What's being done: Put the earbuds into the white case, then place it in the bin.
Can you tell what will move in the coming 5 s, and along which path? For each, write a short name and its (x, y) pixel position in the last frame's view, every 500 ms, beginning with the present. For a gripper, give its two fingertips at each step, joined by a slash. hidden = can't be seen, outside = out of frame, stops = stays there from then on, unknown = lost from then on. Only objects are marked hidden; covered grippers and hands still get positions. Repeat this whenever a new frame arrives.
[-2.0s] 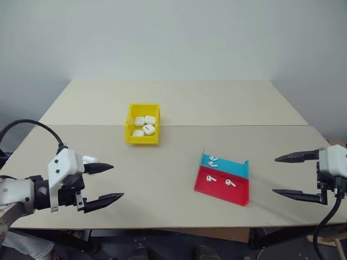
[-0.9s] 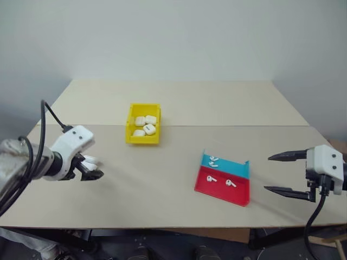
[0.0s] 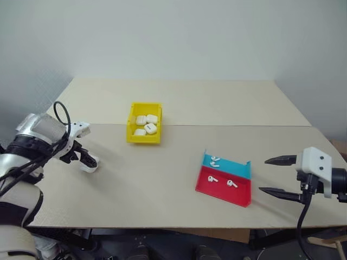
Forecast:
white earbud case: (89, 164) (89, 164) (99, 162) (123, 157) (146, 152) (158, 158) (162, 174) (165, 178) stops
left gripper: (84, 156)/(97, 166) (85, 160)/(98, 171) (96, 159)/(107, 171) (120, 155)/(131, 168) (145, 150)/(155, 165) (157, 153)/(168, 171) (161, 166)/(172, 187) (164, 169)/(175, 190) stops
right gripper: (264, 162)/(259, 188) (264, 165)/(258, 190) (261, 164)/(256, 190) (255, 162)/(253, 188) (249, 160)/(250, 186) (232, 162)/(233, 185) (215, 168)/(216, 185) (209, 170)/(209, 183) (208, 172)/(208, 184) stops

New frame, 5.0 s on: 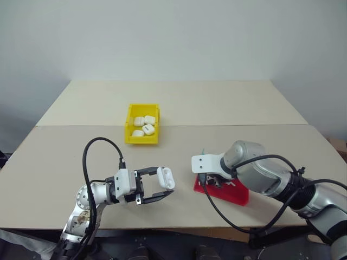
white earbud case: (165, 178) (165, 178) (167, 177) (171, 170) (181, 160) (191, 149) (192, 149) (192, 149) (192, 151) (173, 172) (172, 177)
white earbud: hidden hidden hidden (211, 171) (213, 142) (215, 113) (205, 124) (194, 136) (194, 143) (176, 165) (173, 171)
left gripper: (164, 170)/(175, 191) (164, 170)/(174, 191) (165, 168)/(176, 189) (169, 161)/(180, 184) (179, 151)/(190, 176) (189, 140)/(200, 168) (189, 140)/(201, 169) (190, 140)/(202, 169) (190, 141)/(202, 171) (172, 161)/(179, 187) (170, 167)/(177, 193)
right gripper: (208, 175)/(208, 182) (208, 175)/(208, 181) (209, 175)/(209, 181) (210, 167)/(210, 173) (211, 136)/(211, 145) (211, 105)/(213, 117) (201, 116)/(202, 129) (191, 128)/(191, 141) (192, 125)/(192, 151) (211, 120)/(209, 145) (213, 129)/(213, 146)

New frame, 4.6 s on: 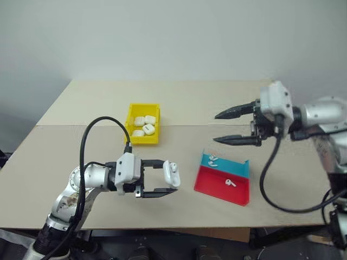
white earbud case: (172, 174) (171, 178) (171, 183) stops
white earbud: (173, 167) (173, 172) (173, 176) stops
left gripper: (170, 164)/(178, 190) (170, 168)/(177, 193) (169, 172)/(177, 197) stops
right gripper: (214, 118)/(213, 139) (212, 131)/(213, 147) (211, 145)/(212, 155) (210, 152)/(212, 159) (210, 152)/(212, 160) stops

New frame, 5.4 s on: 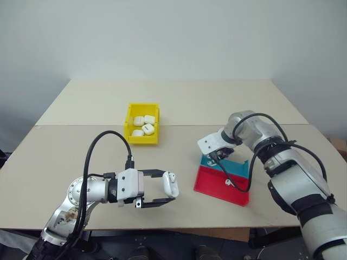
white earbud case: (171, 185) (170, 185) (170, 186) (170, 187) (170, 187) (170, 187) (175, 173) (183, 156) (191, 148) (198, 140) (197, 142)
white earbud: (172, 178) (172, 178) (172, 179) (172, 180) (171, 180) (171, 180) (177, 165) (185, 148) (193, 140) (201, 132) (199, 135)
white earbud: (213, 159) hidden hidden hidden hidden hidden (214, 134) (212, 131) (208, 136) (204, 141) (202, 145)
left gripper: (169, 173)/(176, 198) (169, 174)/(176, 199) (169, 175)/(175, 200) (168, 176)/(175, 201) (168, 176)/(175, 201) (168, 176)/(175, 201) (173, 161)/(182, 186) (180, 145)/(192, 171) (188, 138)/(200, 164) (196, 130)/(208, 157) (194, 133)/(205, 159)
right gripper: (208, 153)/(212, 160) (208, 153)/(213, 160) (208, 153)/(213, 160) (208, 154)/(213, 160) (209, 155)/(212, 160) (209, 155)/(212, 159) (213, 131)/(215, 138) (211, 127)/(210, 135) (207, 132)/(205, 140) (203, 136)/(201, 146) (216, 120)/(213, 136)

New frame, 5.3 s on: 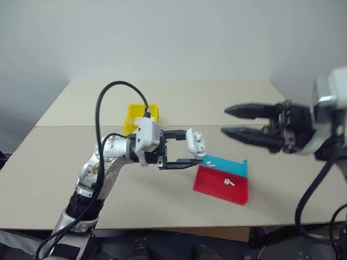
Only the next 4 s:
white earbud case: (196, 144) (203, 145) (204, 148) (202, 140) (162, 83) (143, 113) (142, 120) stops
white earbud: (201, 148) (207, 150) (209, 152) hidden hidden hidden hidden hidden hidden
left gripper: (194, 134)/(203, 161) (200, 136)/(208, 163) (201, 139)/(208, 165) (200, 130)/(205, 155) (154, 79)/(170, 91) (135, 111)/(150, 114) (132, 117)/(153, 120) (127, 131)/(143, 148) (121, 141)/(133, 164)
right gripper: (224, 110)/(221, 129) (204, 122)/(204, 129) (196, 136)/(197, 139) (206, 127)/(207, 129) (210, 123)/(211, 125) (209, 131)/(210, 132) (207, 138)/(208, 140) (242, 156)/(242, 158) (261, 166)/(261, 168)

